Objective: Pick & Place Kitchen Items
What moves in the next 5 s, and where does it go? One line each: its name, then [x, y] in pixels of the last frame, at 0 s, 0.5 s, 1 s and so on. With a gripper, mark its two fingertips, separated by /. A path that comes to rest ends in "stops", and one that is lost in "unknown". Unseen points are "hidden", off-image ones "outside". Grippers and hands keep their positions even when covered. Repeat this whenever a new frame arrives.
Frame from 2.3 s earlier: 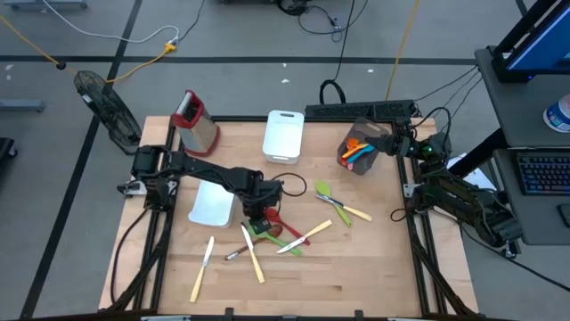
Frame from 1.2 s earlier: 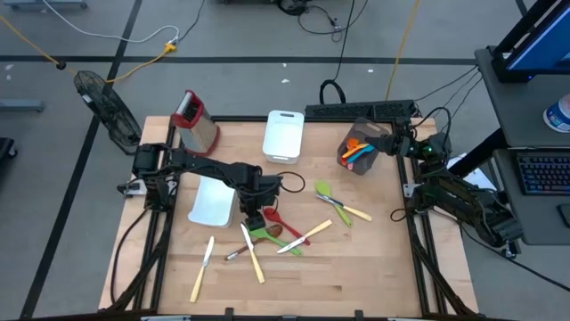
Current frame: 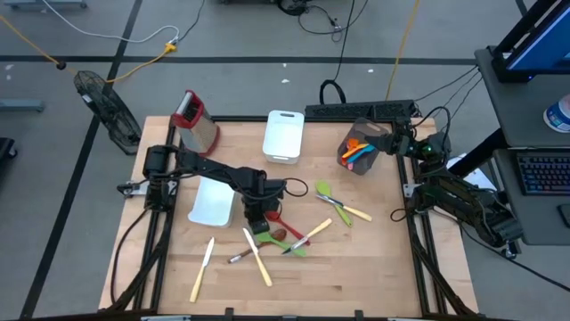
green spatula: [279, 243] [278, 241] [275, 229] [269, 222] [266, 215] [285, 198] [299, 187] [301, 182] stops
robot's left gripper: [256, 230]/[256, 231] [257, 229]/[257, 229] [252, 216]/[252, 216] [247, 215]/[247, 215] [247, 210]/[247, 210] [262, 196]/[262, 196] [275, 187]/[275, 187] stops
robot's right gripper: [366, 137]/[365, 137] [366, 137]/[365, 137] [366, 137]/[365, 137] [366, 137]/[365, 137] [366, 137]/[365, 137] [361, 150]/[359, 149] [349, 161]/[346, 156] [330, 182]/[327, 168] [313, 185]/[312, 169] [304, 188]/[302, 173] [305, 183]/[305, 180]

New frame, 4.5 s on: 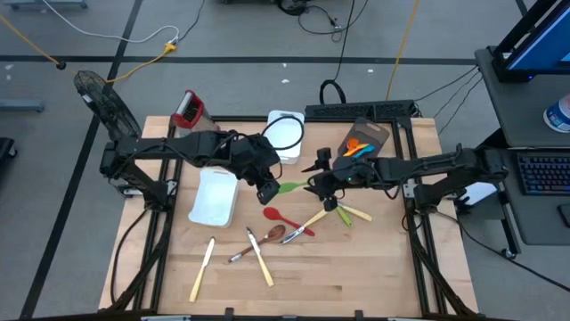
green spatula: [303, 184] [305, 184] [305, 184] [328, 182] [338, 166] [349, 151] [358, 139] [365, 144] [365, 146] [360, 145] [354, 144]
robot's left gripper: [278, 185]/[278, 185] [279, 186]/[279, 186] [282, 186]/[282, 186] [278, 171]/[279, 174] [272, 134]/[274, 137] [279, 112]/[281, 115] stops
robot's right gripper: [304, 188]/[302, 173] [305, 183]/[305, 180] [309, 184]/[309, 184] [323, 172]/[323, 172] [334, 155]/[334, 154] [342, 140]/[342, 140] [352, 149]/[353, 149] [357, 146]/[358, 146] [357, 144]/[358, 146] [355, 136]/[355, 142] [347, 134]/[348, 144]

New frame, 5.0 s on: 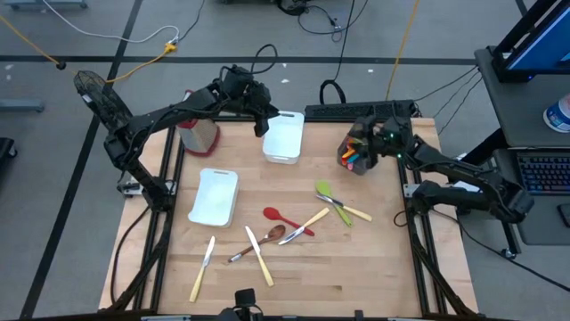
robot's left gripper: [278, 111]/[279, 114] [276, 115]/[277, 118] [279, 129]/[279, 132] [279, 140]/[280, 143] [281, 174]/[281, 178] [279, 214]/[279, 218] [256, 242]/[258, 244] [231, 272]/[234, 272] [209, 283]/[212, 283] [202, 286]/[206, 286] [200, 280]/[207, 281]
robot's right gripper: [347, 134]/[348, 144] [341, 128]/[341, 138] [336, 132]/[334, 139] [332, 163]/[330, 164] [336, 193]/[332, 192] [342, 214]/[336, 211] [344, 219]/[337, 213] [332, 197]/[328, 189] [337, 195]/[333, 187] stops

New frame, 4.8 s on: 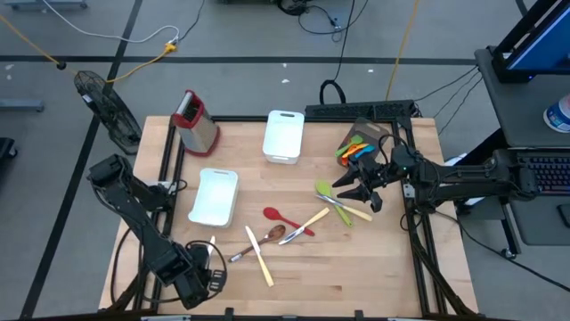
cream-handled knife: [202, 269] [202, 269] [202, 269] [203, 269] [206, 269] [206, 271] [217, 274] [256, 255] [290, 220] [312, 190] [317, 172]
robot's left gripper: [202, 284]/[206, 284] [193, 277]/[206, 279] [188, 282]/[201, 285] [185, 292]/[199, 295] [195, 293]/[198, 294] [197, 293]/[200, 294] [205, 297]/[208, 298] [255, 281]/[257, 282] [297, 244]/[299, 246] [314, 212]/[315, 213] [318, 199]/[319, 199]
robot's right gripper: [337, 195]/[333, 187] [337, 195]/[333, 187] [337, 195]/[333, 187] [337, 195]/[333, 187] [337, 195]/[333, 187] [337, 195]/[333, 187] [337, 194]/[333, 187] [337, 194]/[333, 188] [338, 196]/[333, 191] [332, 196]/[328, 190] [330, 186]/[325, 178]

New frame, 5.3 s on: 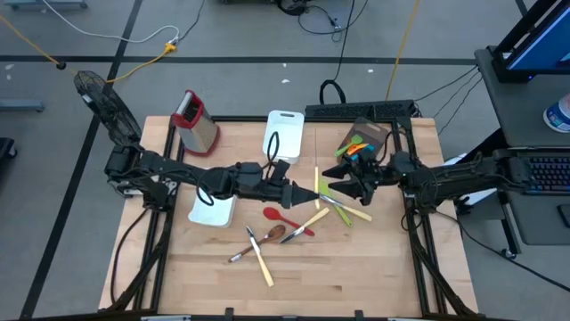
cream-handled knife: [316, 170] [316, 169] [316, 169] [317, 168] [316, 165] [315, 163] [315, 158] [295, 145] [282, 141] stops
robot's left gripper: [319, 195]/[319, 196] [318, 195]/[319, 195] [318, 192]/[319, 193] [318, 191]/[319, 191] [315, 194]/[317, 196] [299, 211]/[303, 215] [280, 188]/[285, 193] [251, 161]/[256, 167] [229, 150]/[234, 157] [219, 144]/[223, 151] [215, 137]/[220, 144]
robot's right gripper: [328, 184]/[322, 174] [316, 187]/[309, 175] [314, 186]/[308, 178] [312, 183]/[310, 180] [310, 184]/[309, 182] [309, 185]/[308, 183] [311, 172]/[311, 172] [292, 158]/[292, 159] [278, 148]/[279, 150] [279, 147]/[281, 150] [282, 142]/[284, 146]

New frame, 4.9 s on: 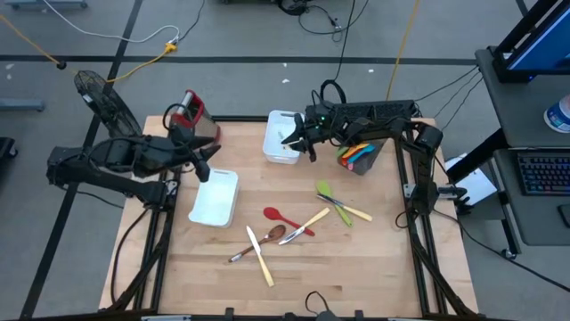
robot's left gripper: [215, 138]/[221, 145] [214, 135]/[220, 142] [215, 136]/[221, 143] [220, 146]/[224, 154] [232, 168]/[236, 174] [253, 197]/[257, 202] [262, 219]/[266, 223] [269, 253]/[275, 256] [267, 278]/[275, 278] [258, 269]/[266, 268] [256, 265]/[265, 264]
robot's right gripper: [282, 144]/[283, 147] [282, 140]/[285, 145] [279, 145]/[283, 151] [277, 137]/[279, 144] [277, 155]/[276, 158] [302, 161]/[298, 161] [335, 173]/[333, 171] [343, 171]/[343, 171] [345, 164]/[345, 164] stops

